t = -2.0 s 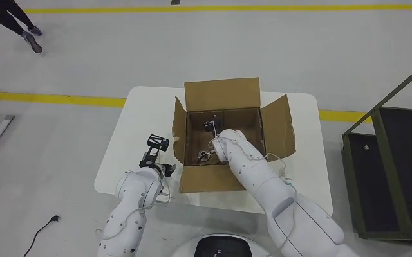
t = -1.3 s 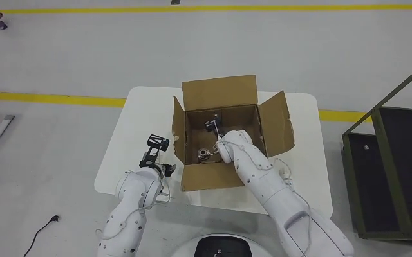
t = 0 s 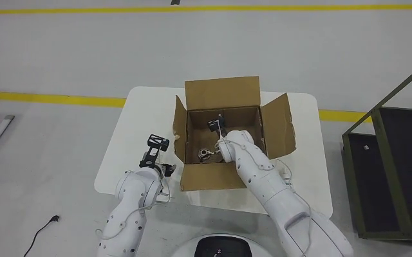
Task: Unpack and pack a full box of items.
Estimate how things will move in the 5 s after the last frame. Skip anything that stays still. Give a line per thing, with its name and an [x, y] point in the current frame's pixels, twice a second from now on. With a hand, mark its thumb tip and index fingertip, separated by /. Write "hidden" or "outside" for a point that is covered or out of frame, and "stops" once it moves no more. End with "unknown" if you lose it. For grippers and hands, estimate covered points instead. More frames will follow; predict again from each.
right robot hand: [222, 142]/[229, 135] [221, 141]/[228, 134] [223, 140]/[229, 133] [224, 140]/[231, 133] [225, 141]/[231, 134] [224, 141]/[230, 135] [223, 141]/[228, 135] [223, 141]/[227, 135] [222, 140]/[226, 135] [223, 134]/[227, 129] [229, 135]/[232, 130]

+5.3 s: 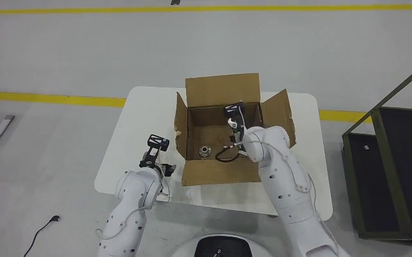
green-handled adjustable wrench: [234, 131] [235, 126] [243, 117] [271, 106] [282, 107] [290, 107] [303, 111] [319, 129] [317, 160] [315, 191] [308, 192]
right robot hand: [232, 136]/[236, 130] [234, 132]/[237, 125] [242, 122]/[245, 114] [270, 111]/[274, 101] [281, 111]/[285, 102] [290, 112]/[294, 103] [303, 115]/[307, 107] [317, 132]/[322, 125] [314, 163]/[319, 156] [311, 195]/[316, 188] [304, 196]/[310, 189]

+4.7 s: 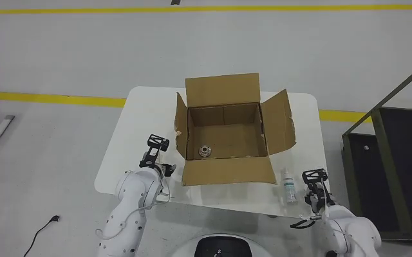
right robot hand: [308, 196]/[313, 189] [302, 195]/[308, 188] [333, 154]/[339, 143] [273, 140]/[278, 130] [245, 138]/[249, 127] [217, 141]/[222, 131] [209, 146]/[215, 136] [203, 148]/[210, 139] [200, 148]/[209, 140] [200, 151]/[209, 143] [200, 152]/[208, 144]

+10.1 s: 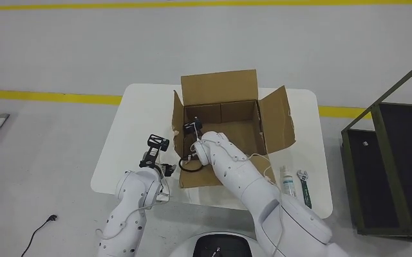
round metal flange: hidden hidden hidden hidden hidden [229, 121] [239, 110] [245, 107] [287, 96] [327, 128] [321, 157]
right robot hand: [198, 152]/[207, 145] [203, 143]/[212, 136] [208, 134]/[217, 127] [211, 134]/[220, 126] [216, 135]/[226, 126] [222, 126]/[233, 117] [234, 117]/[242, 106] [241, 114]/[247, 103] [282, 105]/[290, 92] [320, 133]/[329, 124] [315, 160]/[323, 154]

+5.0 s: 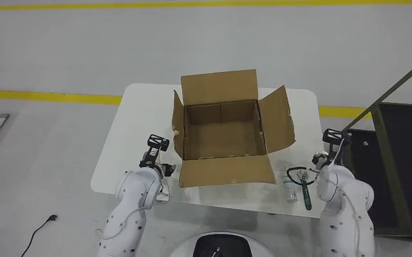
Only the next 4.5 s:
round metal flange: [321, 157] [304, 156] stops
large clear plastic bottle: [154, 171] [154, 171] [154, 171] [154, 171] [154, 171] [153, 171] [153, 171] [151, 169] [146, 162] [139, 150]
left robot hand: [175, 166]/[147, 154] [175, 166]/[147, 154] [175, 166]/[147, 154] [175, 166]/[147, 154] [175, 166]/[147, 154] [172, 167]/[144, 156] [166, 169]/[140, 161] [159, 172]/[139, 165] [155, 167]/[135, 160] [148, 155]/[128, 148]
right robot hand: [315, 160]/[323, 154] [297, 158]/[306, 152] [295, 155]/[303, 150] [301, 135]/[308, 124] [307, 115]/[313, 98] [309, 108]/[315, 89] [308, 110]/[314, 91] [310, 110]/[316, 91] [319, 111]/[326, 93] [306, 124]/[302, 109]

